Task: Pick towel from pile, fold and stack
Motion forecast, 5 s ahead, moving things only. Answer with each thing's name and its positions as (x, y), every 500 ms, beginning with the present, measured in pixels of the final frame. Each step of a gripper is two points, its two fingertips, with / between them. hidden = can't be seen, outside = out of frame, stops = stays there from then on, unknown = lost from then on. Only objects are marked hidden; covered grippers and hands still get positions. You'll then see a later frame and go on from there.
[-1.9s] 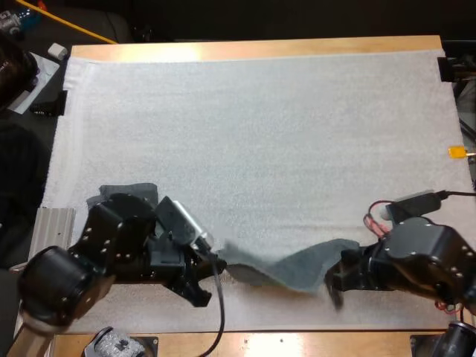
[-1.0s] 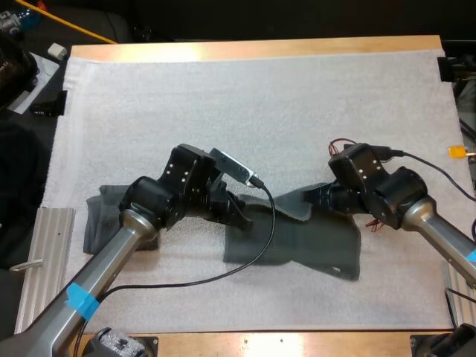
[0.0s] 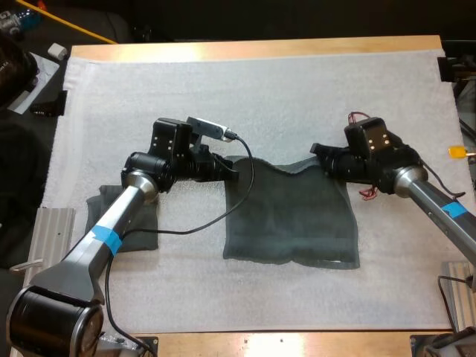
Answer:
left gripper: (238, 174)/(237, 178) (240, 154)/(236, 167) (239, 153)/(230, 170) (210, 202)/(201, 227) (198, 231)/(187, 260) (197, 249)/(189, 273) (197, 262)/(190, 284) (198, 261)/(190, 283) (198, 261)/(190, 283) (198, 261)/(190, 283) (199, 254)/(192, 277)
right gripper: (312, 147)/(320, 159) (320, 130)/(326, 144) (327, 134)/(336, 148) (361, 184)/(373, 199) (389, 229)/(402, 246) (378, 251)/(390, 266) (367, 266)/(378, 280) (355, 252)/(357, 264) (347, 245)/(347, 263) (344, 237)/(345, 258) (343, 238)/(347, 246)

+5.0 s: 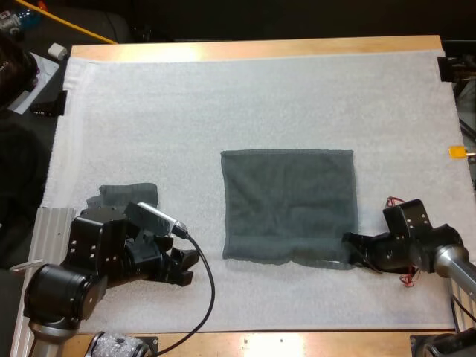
dark gray towel: (291, 208) (291, 209) (292, 209) (292, 209) (292, 209) (292, 215) (293, 225) (291, 216) (289, 209) stops
left gripper: (199, 254)/(192, 277) (218, 251)/(210, 261) (238, 251)/(225, 256) (245, 254)/(234, 257) (246, 253)/(241, 257) (244, 261)/(241, 265) (242, 274)/(239, 279) (242, 239)/(241, 244) (239, 215)/(238, 219) (237, 206)/(237, 210) (245, 199)/(237, 204)
right gripper: (343, 238)/(347, 246) (346, 240)/(348, 247) (347, 241)/(349, 247) (347, 241)/(349, 247) (347, 241)/(349, 247) (352, 246)/(353, 252) (359, 254)/(361, 260) (357, 230)/(358, 236) (353, 203)/(353, 210) (350, 190)/(350, 196) (351, 178)/(348, 194)

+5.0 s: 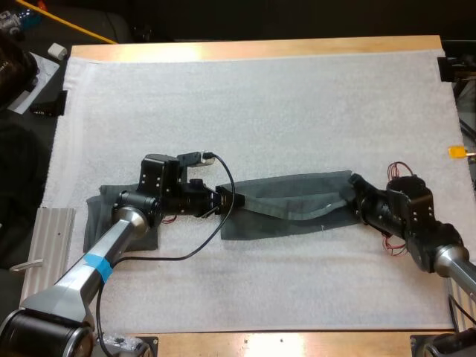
left gripper: (245, 199)/(237, 204) (249, 185)/(232, 196) (234, 203)/(220, 218) (219, 221)/(207, 239) (212, 235)/(201, 255) (207, 243)/(198, 265) stops
right gripper: (351, 178)/(348, 194) (337, 159)/(347, 179) (346, 166)/(350, 184) (355, 173)/(353, 188) (319, 197)/(320, 205) (295, 212)/(296, 216) (285, 209)/(287, 213) (276, 202)/(277, 207) (268, 206)/(270, 210) (265, 203)/(267, 208) (265, 192)/(267, 197)

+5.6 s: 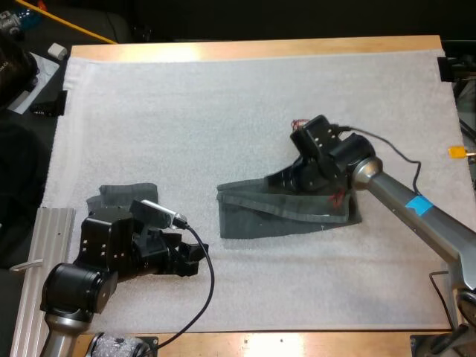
right gripper: (265, 179)/(266, 184) (255, 198)/(256, 202) (248, 192)/(250, 196) (238, 154)/(238, 159) (247, 153)/(248, 159) (264, 193)/(266, 198) (263, 210)/(264, 215) (257, 209)/(258, 214) (247, 174)/(248, 180) (246, 185)/(247, 190) (248, 208)/(250, 213)

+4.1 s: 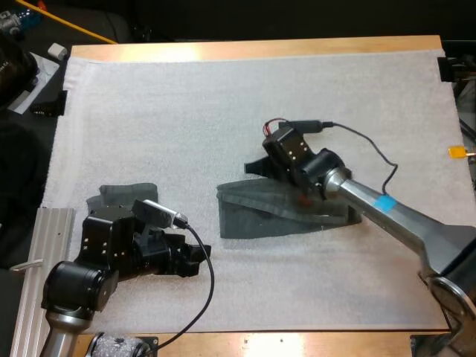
right gripper: (245, 166)/(245, 171) (247, 189)/(248, 195) (248, 208)/(249, 213) (243, 205)/(245, 209) (234, 181)/(235, 186) (235, 160)/(235, 165) (252, 175)/(254, 180) (259, 202)/(261, 207) (266, 229)/(268, 234) (264, 209)/(266, 214) (255, 180)/(256, 185)

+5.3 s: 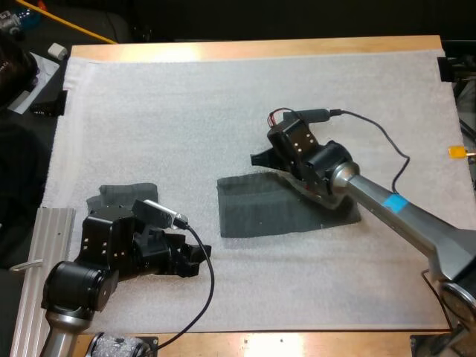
right gripper: (251, 157)/(251, 163) (268, 177)/(269, 183) (285, 197)/(287, 203) (293, 204)/(295, 209) (294, 201)/(296, 207) (296, 199)/(298, 204) (299, 197)/(303, 204) (303, 199)/(310, 210) (311, 200)/(322, 214) (343, 198)/(356, 210) (347, 196)/(354, 210)

